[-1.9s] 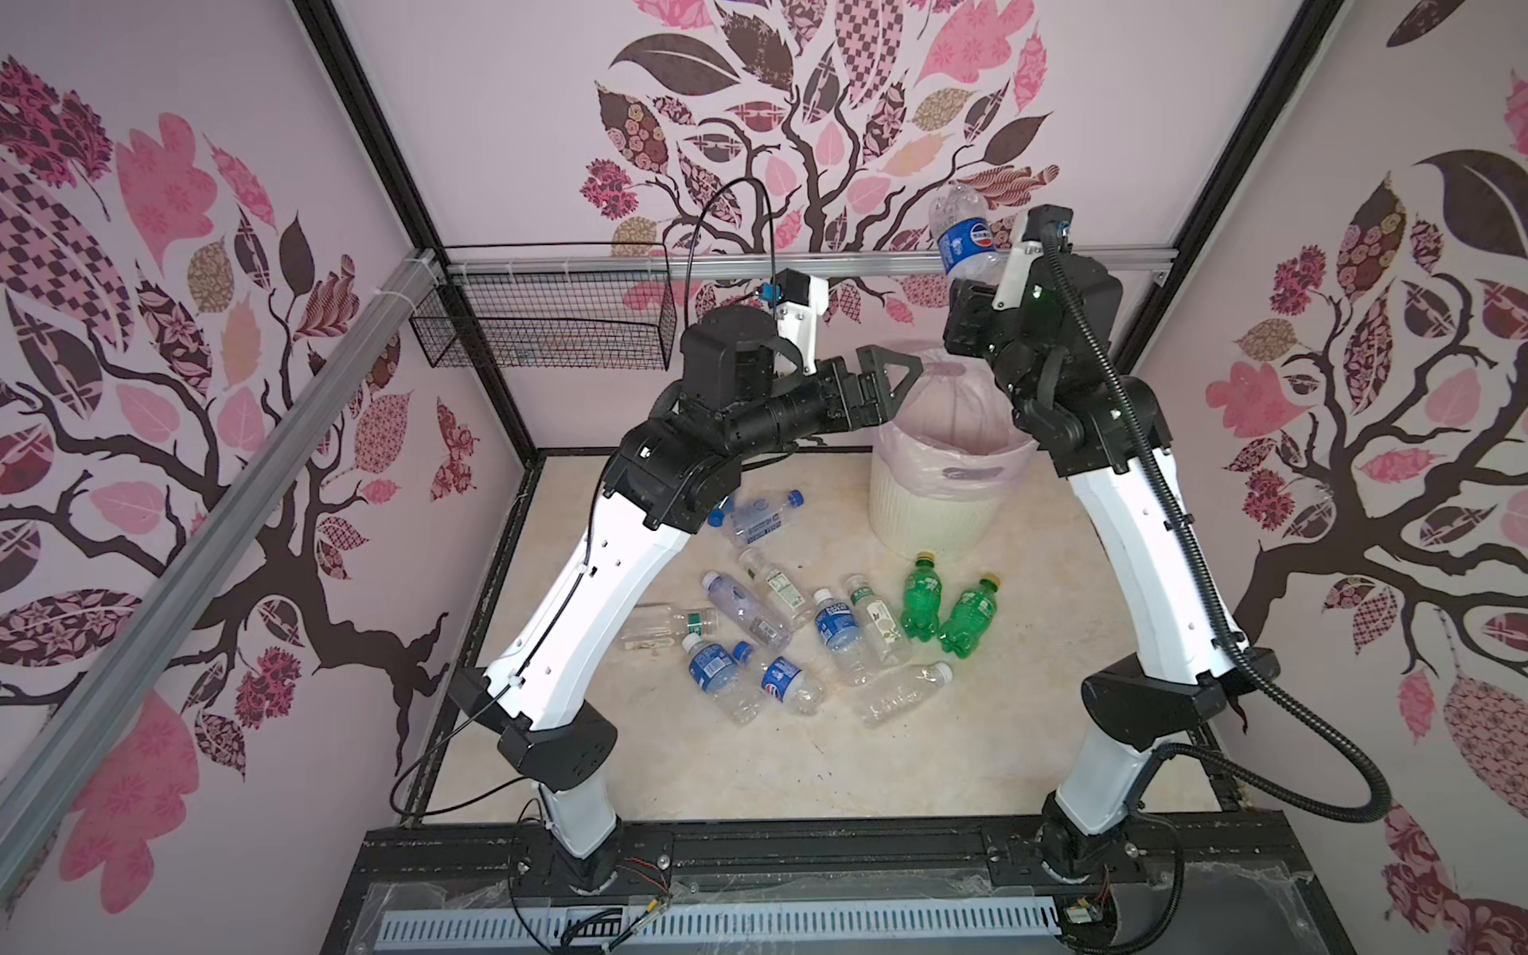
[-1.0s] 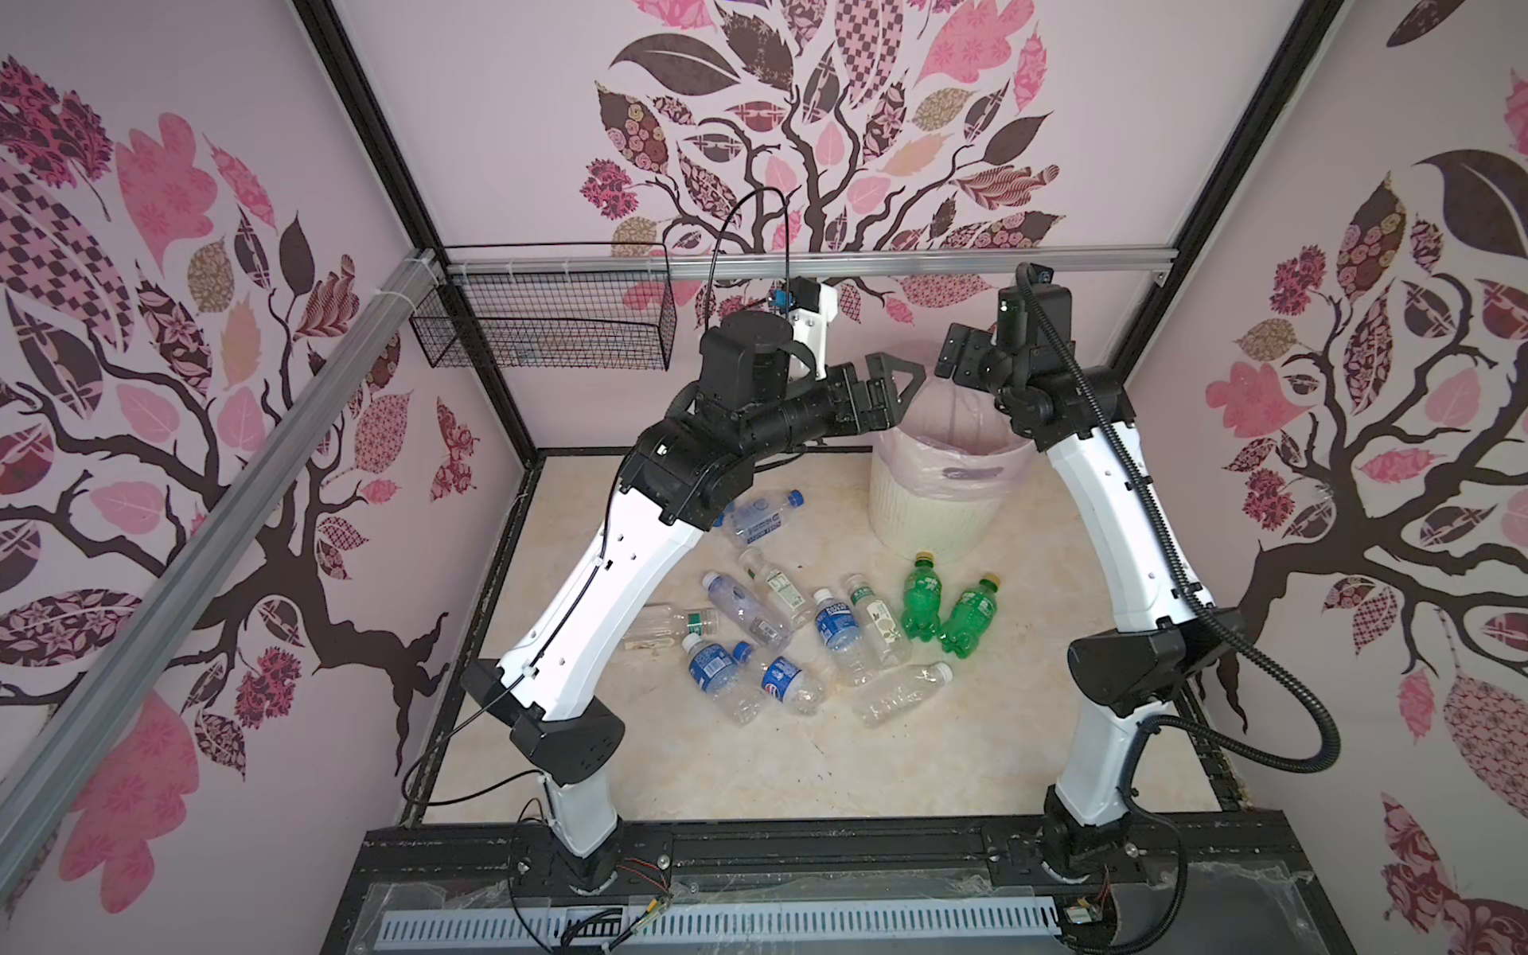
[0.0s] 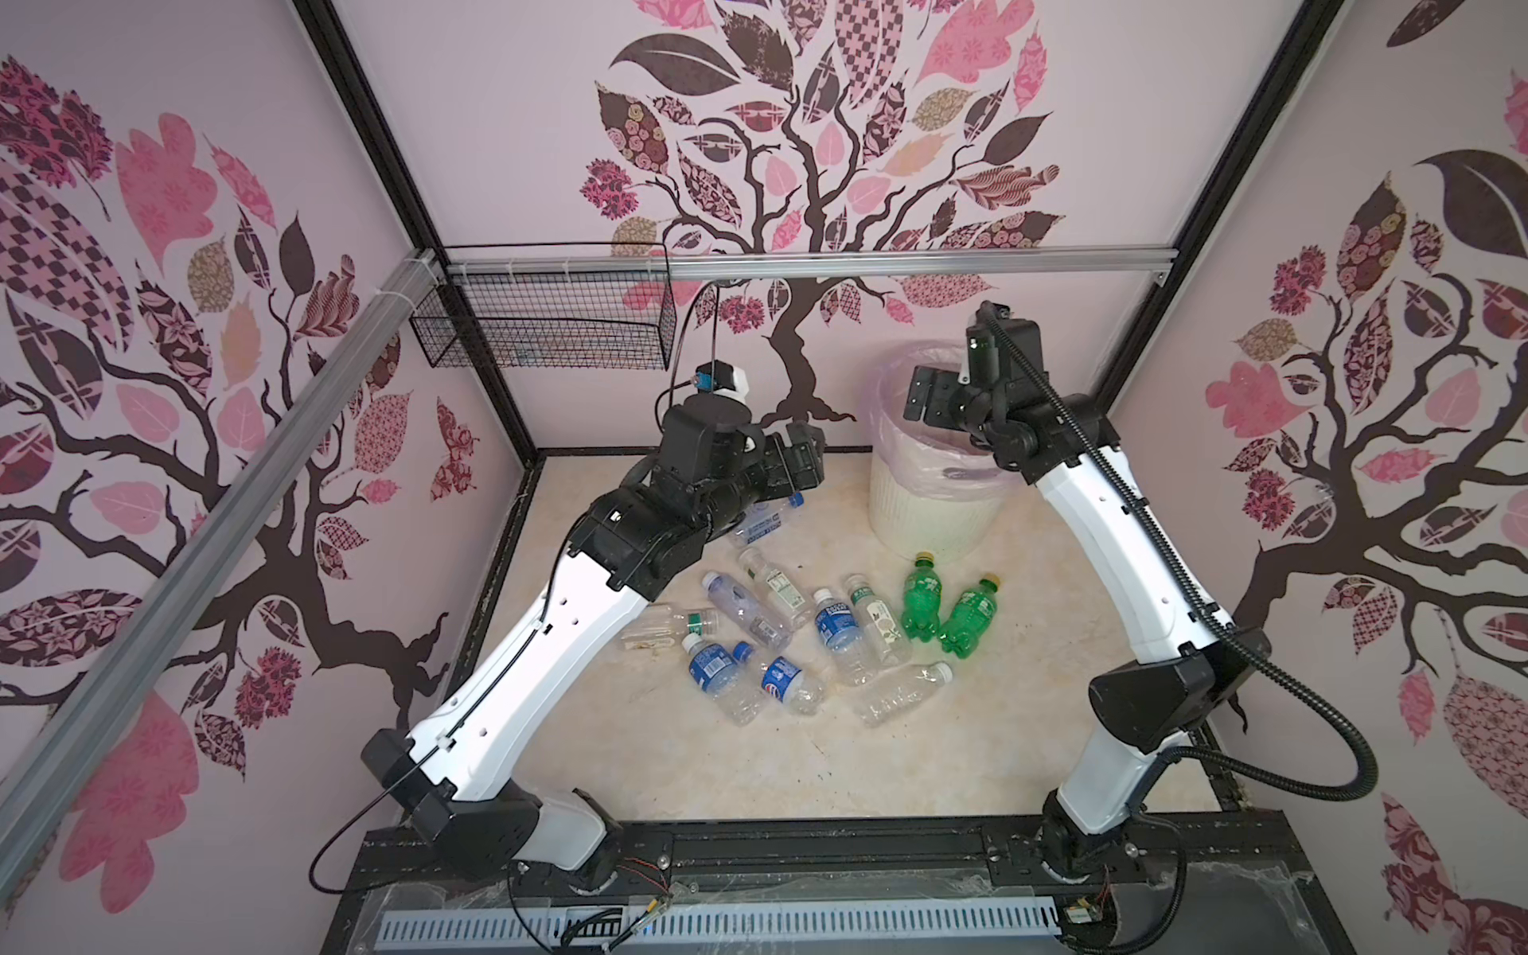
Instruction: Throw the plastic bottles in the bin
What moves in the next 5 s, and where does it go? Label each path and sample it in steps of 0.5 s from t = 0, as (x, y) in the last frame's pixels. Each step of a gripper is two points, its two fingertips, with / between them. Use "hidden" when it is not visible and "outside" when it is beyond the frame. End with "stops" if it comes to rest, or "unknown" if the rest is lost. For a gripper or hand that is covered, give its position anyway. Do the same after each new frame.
clear bottle with green neck band: (664, 626) (664, 626) (664, 626) (664, 626) (664, 626) (664, 626) (663, 624) (659, 618) (656, 610) (657, 589) (697, 541)
robot's left gripper: (758, 451)/(824, 435) (691, 478)/(753, 452) (615, 564)/(657, 513) (628, 640)/(649, 579) (638, 664)/(653, 606) (639, 654)/(651, 602) (640, 651)/(646, 612) (635, 637)/(640, 607) (630, 629)/(635, 600) (629, 608)/(634, 577) (674, 547)/(681, 515)
robot's right gripper: (911, 385)/(976, 396) (829, 432)/(895, 430) (779, 474)/(844, 462) (736, 545)/(797, 521) (721, 596)/(777, 566) (715, 597)/(770, 563) (715, 596)/(768, 560) (724, 598)/(777, 564) (741, 585)/(797, 557) (768, 558)/(827, 538) (778, 528)/(837, 516)

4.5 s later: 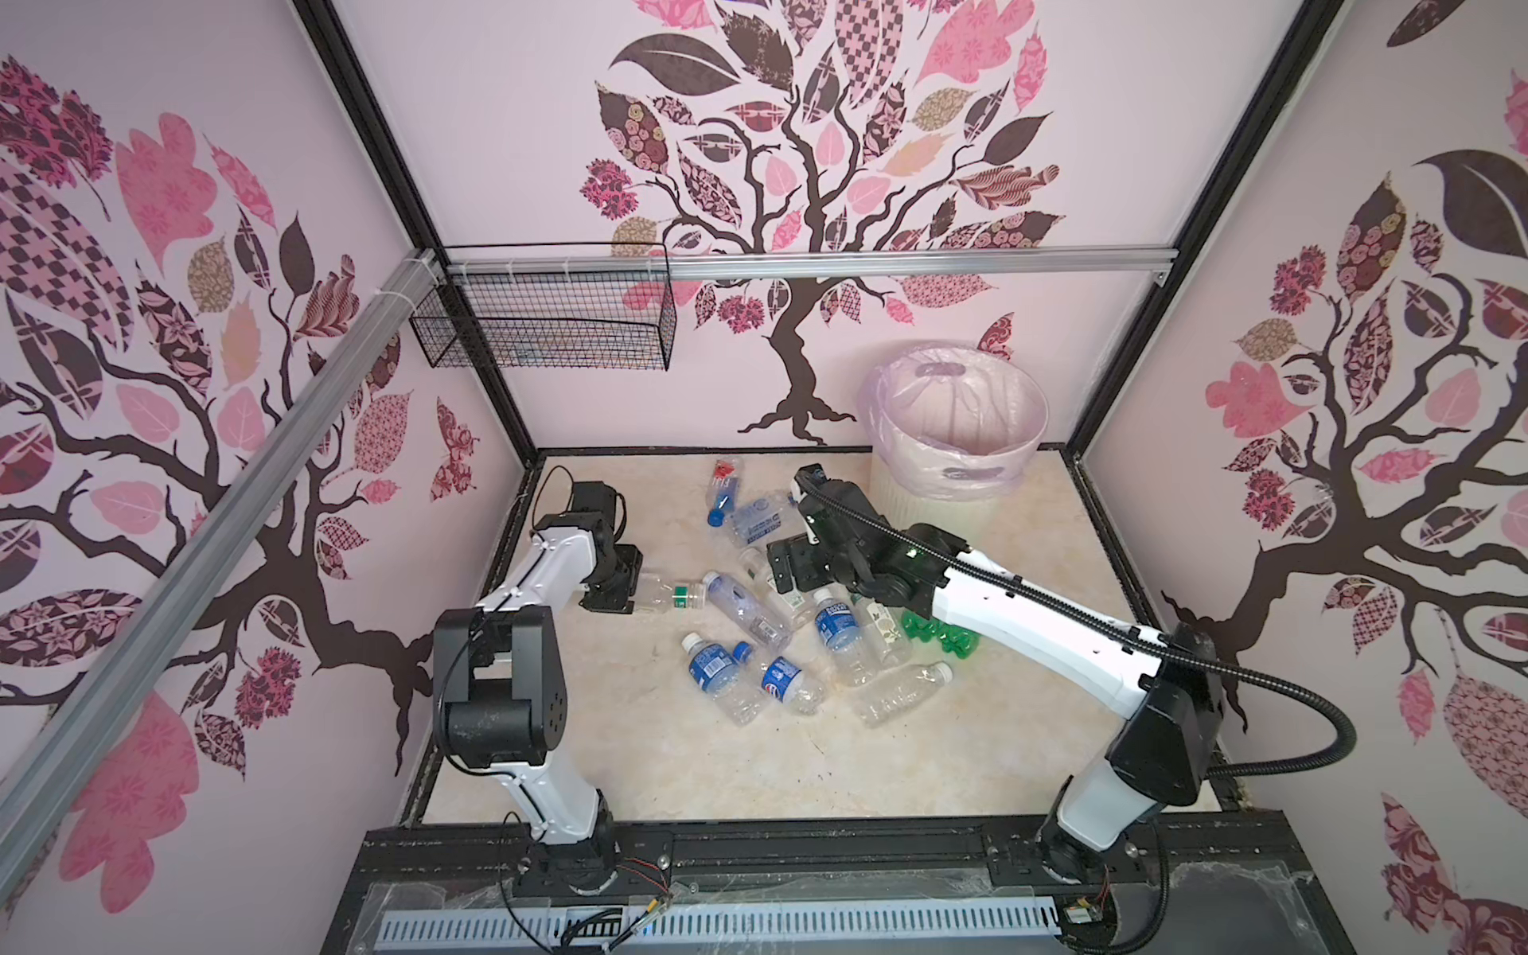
clear bottle with green neck band: (654, 592) (694, 545) (734, 497) (770, 455) (780, 449) (781, 446) (805, 405) (882, 342) (948, 312) hidden hidden
robot's left gripper: (628, 609)/(634, 579) (671, 550)/(678, 519) (721, 496)/(730, 465) (753, 455)/(768, 427) (767, 451)/(783, 423) (767, 451)/(784, 423) (762, 412)/(789, 360) (802, 402)/(848, 367) (880, 423)/(938, 409) stops
robot's right gripper: (767, 558)/(826, 539) (777, 530)/(836, 518) (795, 514)/(851, 509) (792, 497)/(839, 490) (800, 494)/(823, 488) (800, 496)/(822, 490) (815, 457)/(839, 453) (870, 384)/(896, 385) (942, 345)/(969, 350) (967, 313)/(996, 319) (939, 358)/(1007, 369)

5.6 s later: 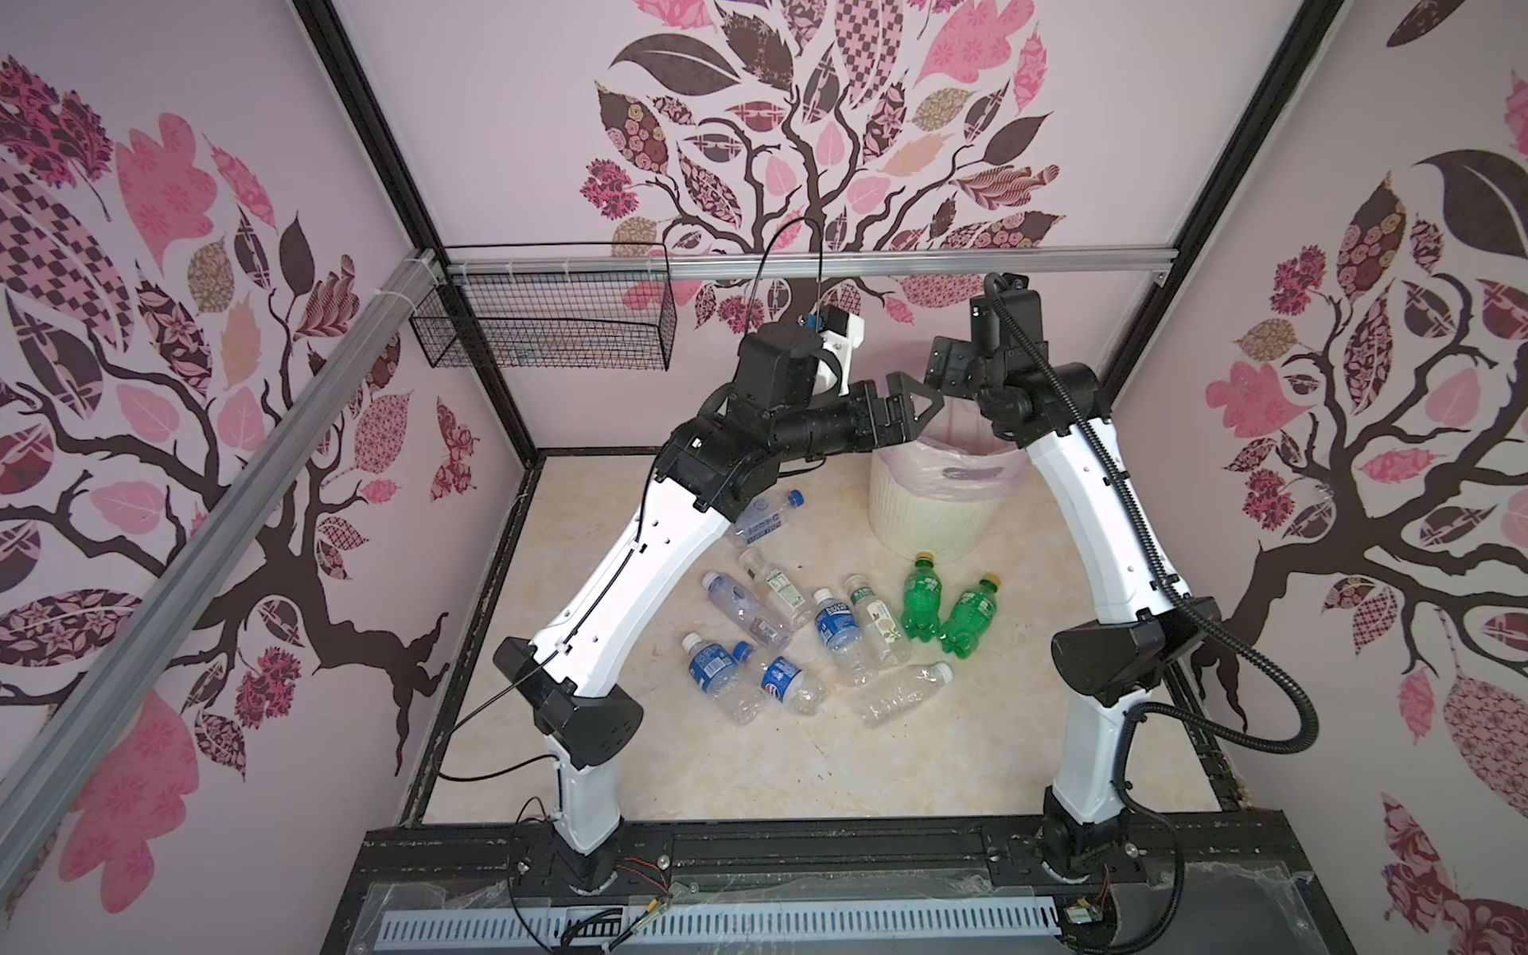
bottle with red and blue label: hidden hidden hidden (721, 492) (721, 492) (721, 492) (721, 492) (724, 485) (727, 478) (743, 473) (768, 463)
robot's left gripper: (881, 414)/(939, 400) (850, 427)/(906, 407) (733, 463)/(780, 429) (687, 473)/(733, 440) (684, 494)/(725, 466) (694, 495)/(734, 470) (703, 508)/(740, 488) (714, 506)/(738, 494) (715, 504)/(738, 493) (726, 505)/(750, 495) (762, 501)/(788, 491)
robot's right gripper: (942, 355)/(1011, 367) (936, 376)/(1005, 386) (868, 451)/(933, 450) (833, 491)/(895, 489) (804, 491)/(864, 488) (794, 492)/(852, 489) (792, 497)/(850, 496) (800, 504)/(858, 503) (805, 511)/(863, 511) (811, 497)/(867, 504) (808, 442)/(859, 461)

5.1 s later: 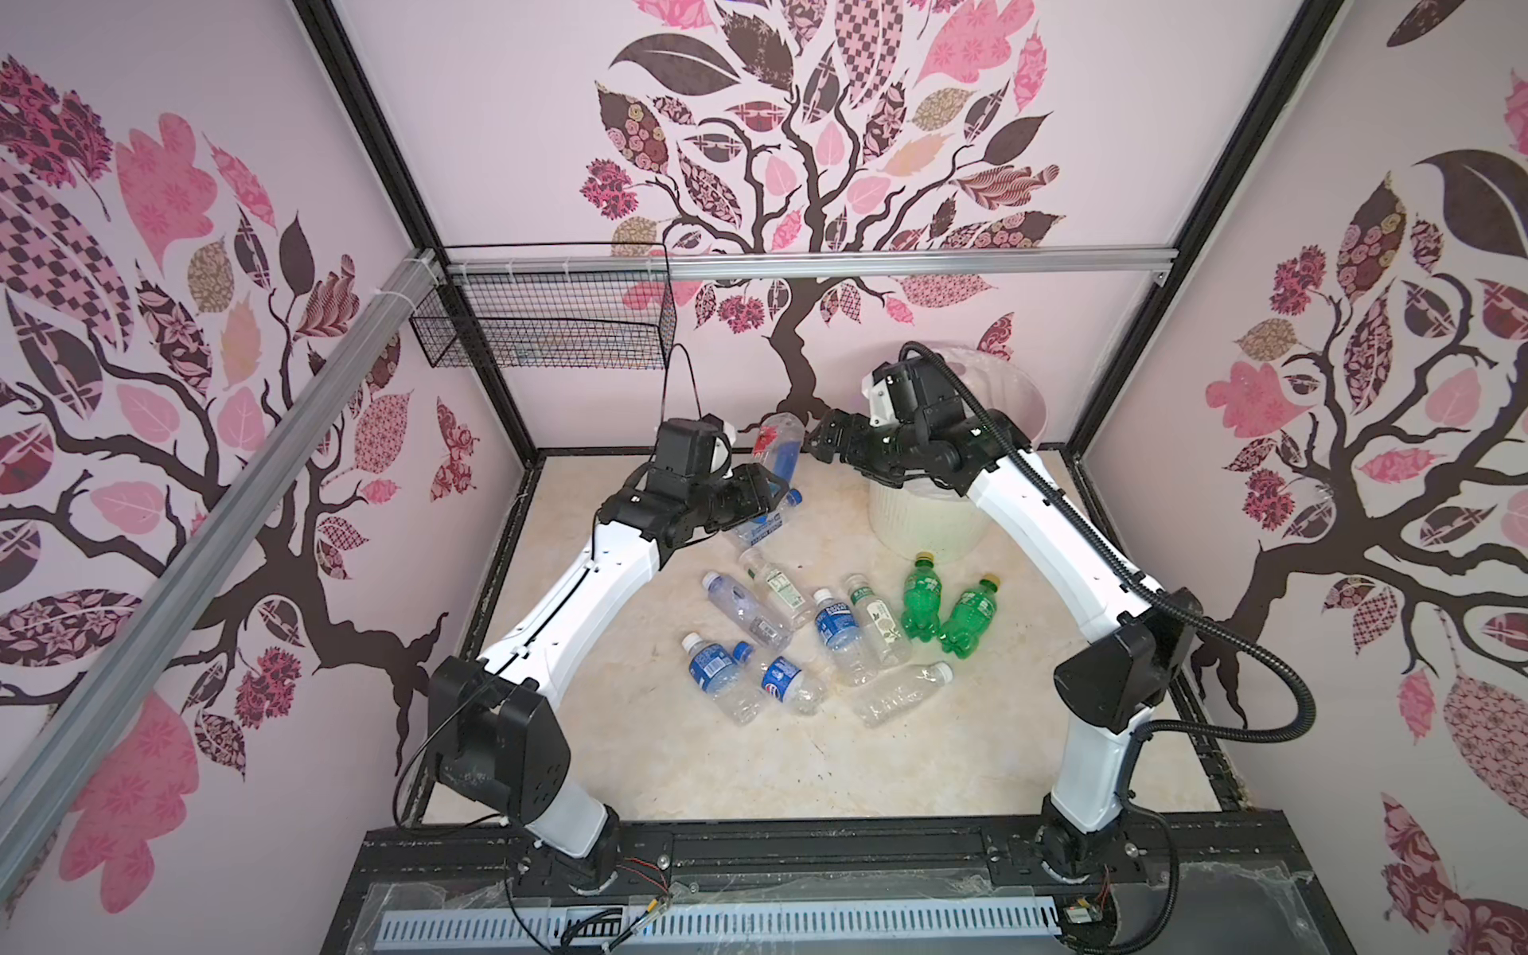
bottle with red and blue label: (773, 461) (790, 470) (797, 479) (805, 487) (858, 444) (912, 402) (966, 360) (998, 337) hidden hidden hidden
robot's left gripper: (762, 499)/(787, 488) (775, 511)/(800, 500) (783, 521)/(809, 510) (787, 525)/(819, 513) (786, 513)/(833, 499) (835, 469)/(896, 461) (861, 439)/(926, 434) (853, 443)/(920, 442) (846, 450)/(913, 449) (803, 469)/(867, 455) (715, 496)/(775, 472)
robot's right gripper: (805, 443)/(854, 463) (792, 439)/(833, 462) (784, 459)/(815, 479) (789, 463)/(808, 474) (838, 388)/(861, 393) (892, 378)/(918, 380) (960, 335)/(990, 337) (931, 333)/(1001, 339) (946, 360)/(1018, 367) (926, 386)/(997, 391) (883, 428)/(951, 428)

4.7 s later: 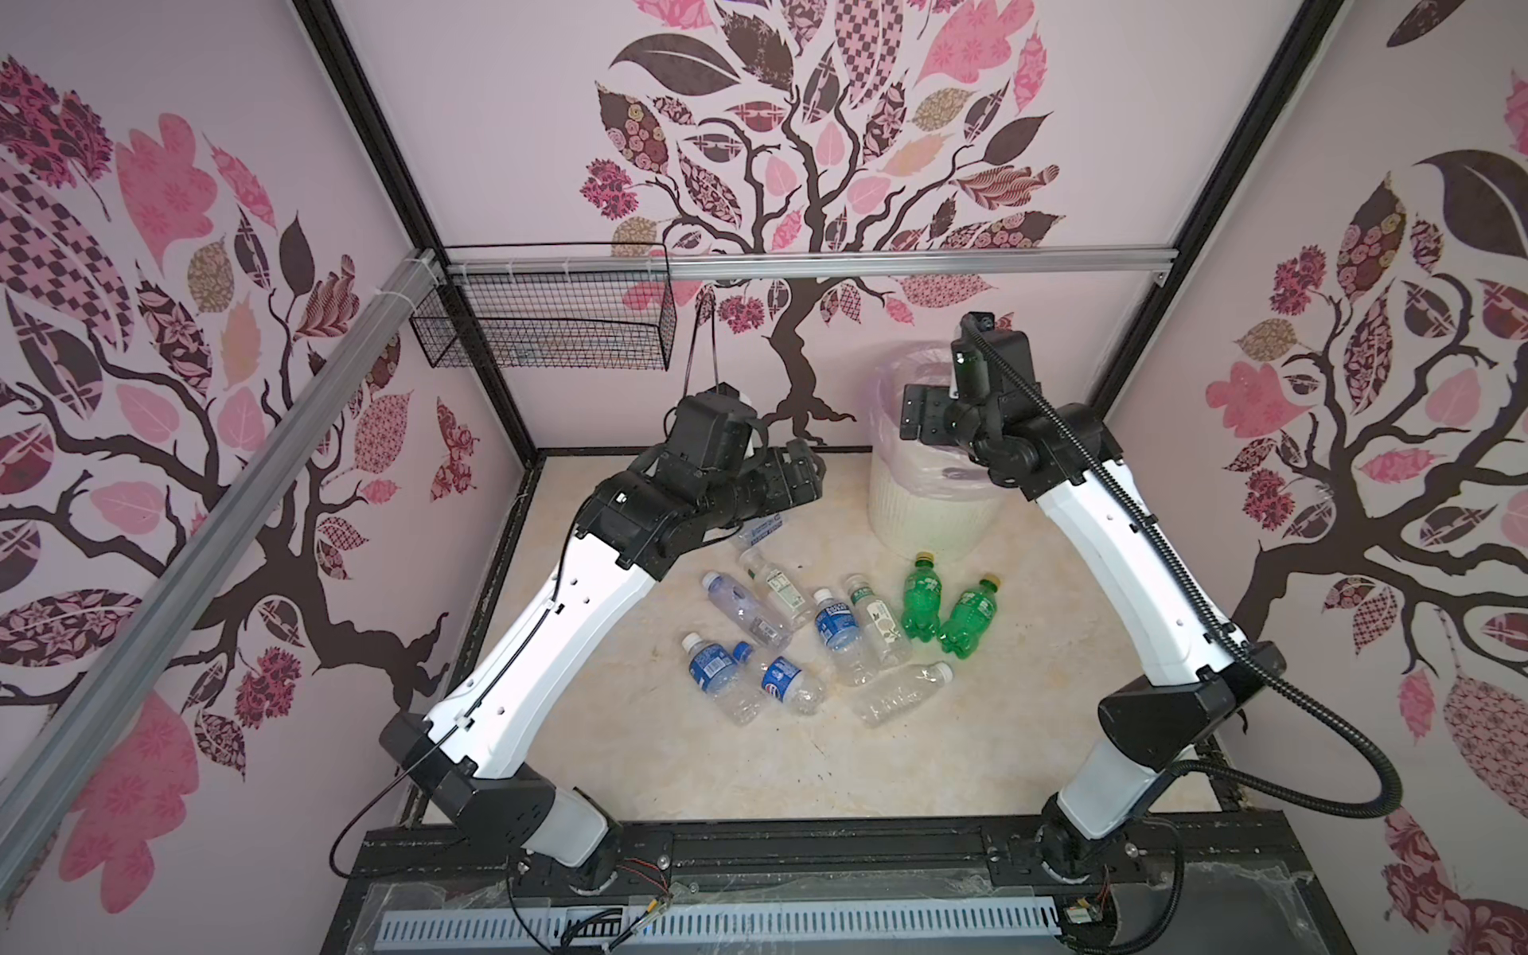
robot's left gripper: (762, 487)/(825, 466) (693, 517)/(753, 493) (664, 551)/(723, 537) (694, 531)/(746, 528) (715, 513)/(764, 512) (723, 504)/(770, 506) (727, 511)/(773, 512) (727, 511)/(773, 514) (728, 524)/(767, 527) (731, 523)/(757, 526) (736, 510)/(762, 508)
robot's right gripper: (909, 402)/(980, 403) (862, 450)/(929, 449) (813, 499)/(877, 492) (803, 512)/(865, 507) (814, 530)/(874, 532) (830, 518)/(887, 525) (838, 526)/(895, 534) stops

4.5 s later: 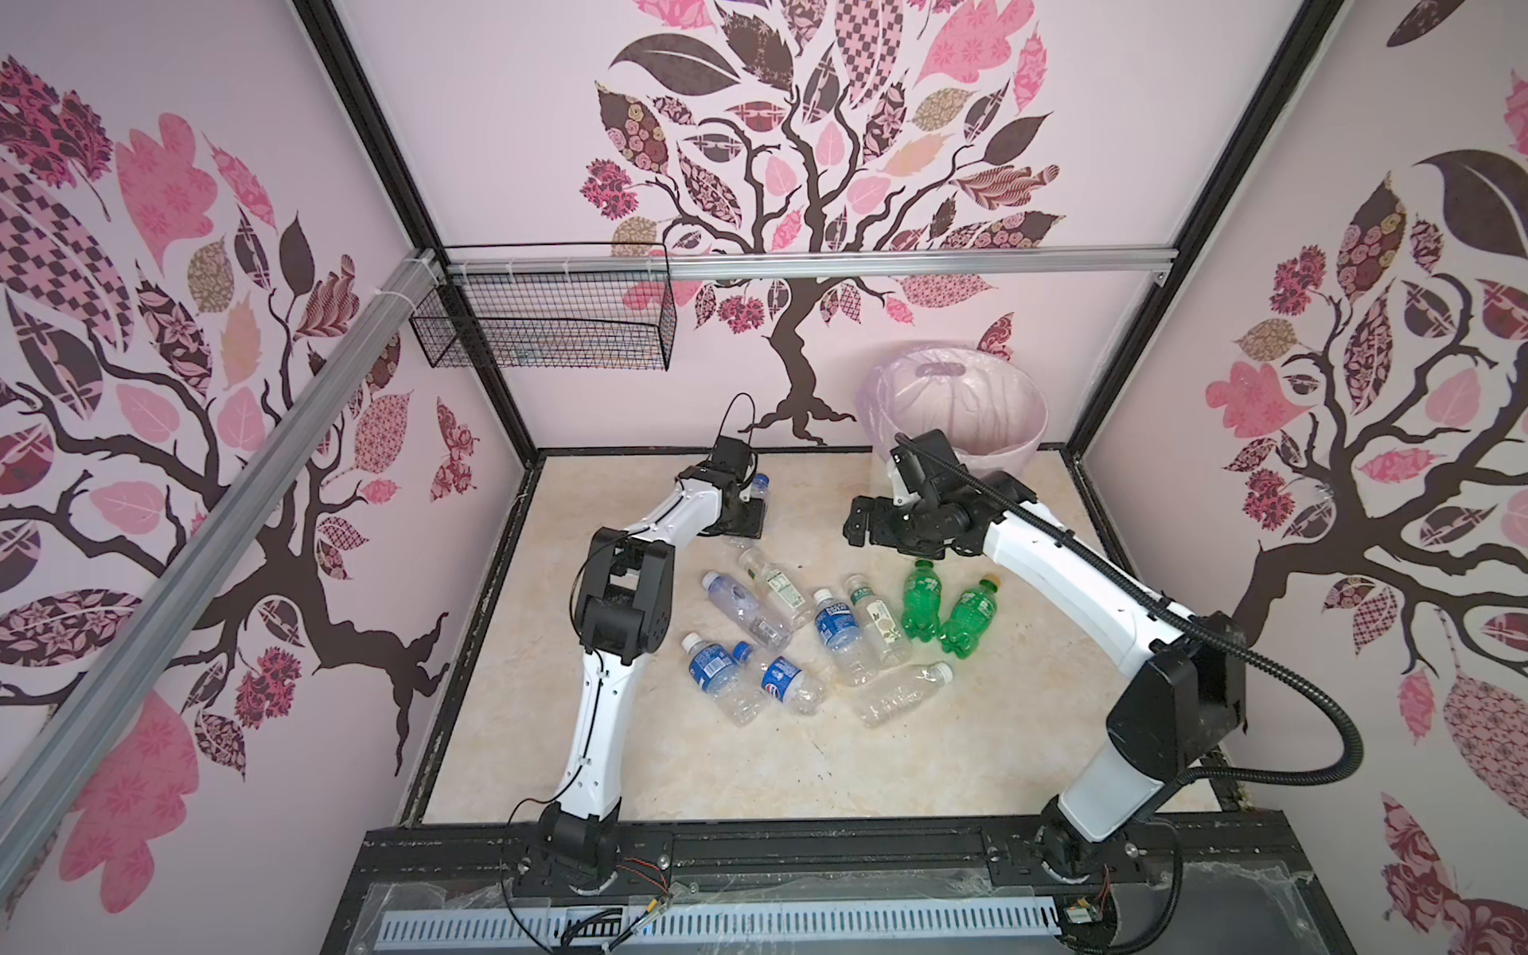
bluish bottle with blue cap: (747, 513) (754, 513) (760, 512) (766, 511) (780, 512) (794, 513) (800, 513) (800, 513) (809, 502) (857, 443) (905, 384)
robot's left gripper: (731, 523)/(757, 526) (736, 510)/(762, 508) (743, 518)/(769, 511) (756, 539)/(782, 528) (782, 545)/(807, 534) (789, 545)/(814, 534) (791, 543)/(816, 532) (790, 543)/(815, 532) (786, 546)/(817, 533) (769, 554)/(816, 535) (797, 467)/(854, 447)
robot's right gripper: (845, 530)/(901, 541) (847, 523)/(903, 536) (844, 503)/(898, 519) (828, 473)/(879, 492) (805, 485)/(847, 506) (786, 493)/(822, 514) (783, 495)/(807, 512) (782, 496)/(804, 511) (785, 496)/(806, 510) (801, 451)/(823, 462) (874, 363)/(901, 371)

